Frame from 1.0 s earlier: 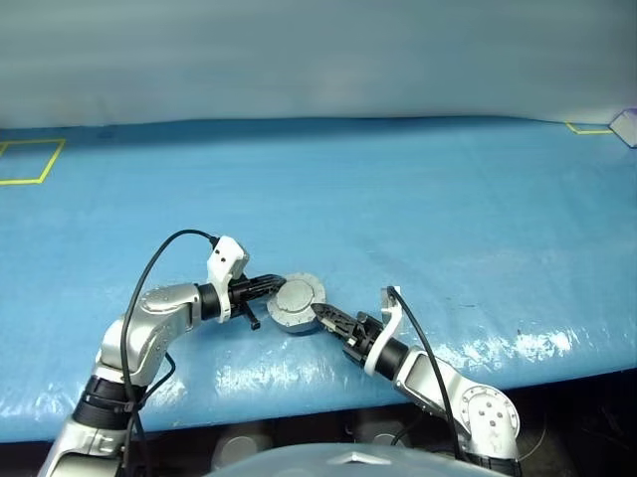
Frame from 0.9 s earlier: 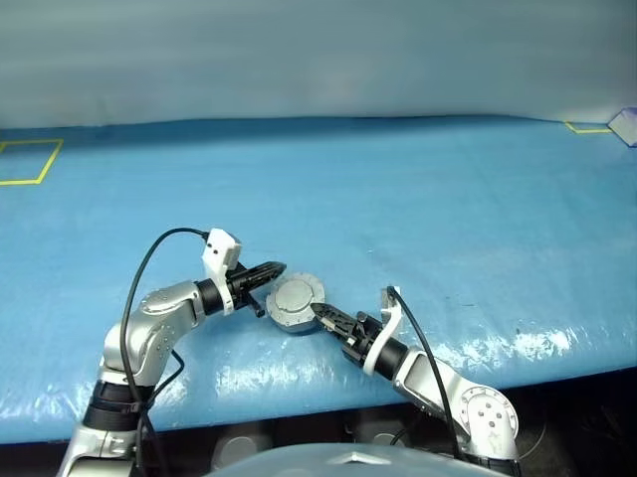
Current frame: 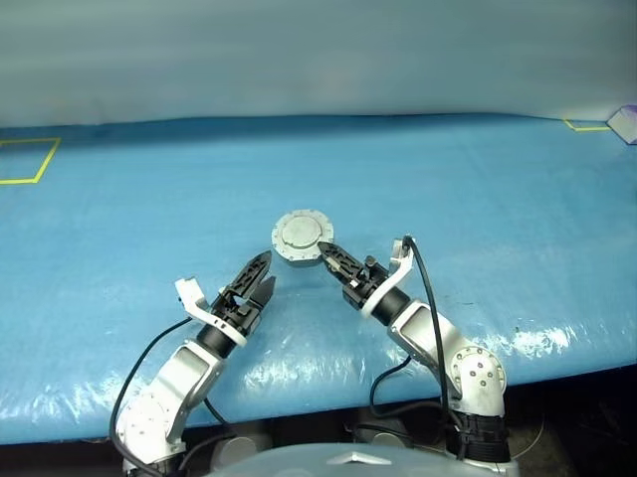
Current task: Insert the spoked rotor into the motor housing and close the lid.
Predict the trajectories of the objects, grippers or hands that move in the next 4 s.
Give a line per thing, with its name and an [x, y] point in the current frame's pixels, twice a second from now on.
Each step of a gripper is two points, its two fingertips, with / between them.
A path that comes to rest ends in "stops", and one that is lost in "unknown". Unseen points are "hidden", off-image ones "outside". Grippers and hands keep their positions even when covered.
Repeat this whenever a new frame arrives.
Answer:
round silver motor housing with lid: [303, 237] [296, 253] [302, 254] [288, 256] [282, 260] [269, 231] [250, 196] [248, 199] [244, 203]
left gripper: [271, 250]/[276, 276] [271, 245]/[280, 272] [278, 245]/[287, 274] [280, 250]/[291, 278] [286, 249]/[291, 275] [273, 221]/[277, 243] [255, 185]/[257, 202] [238, 219]/[226, 233] [214, 261]/[184, 272]
right gripper: [317, 242]/[320, 258] [310, 258]/[313, 274] [315, 258]/[317, 274] [304, 260]/[307, 276] [298, 264]/[302, 279] [308, 275]/[326, 273] [318, 287]/[354, 265] stops

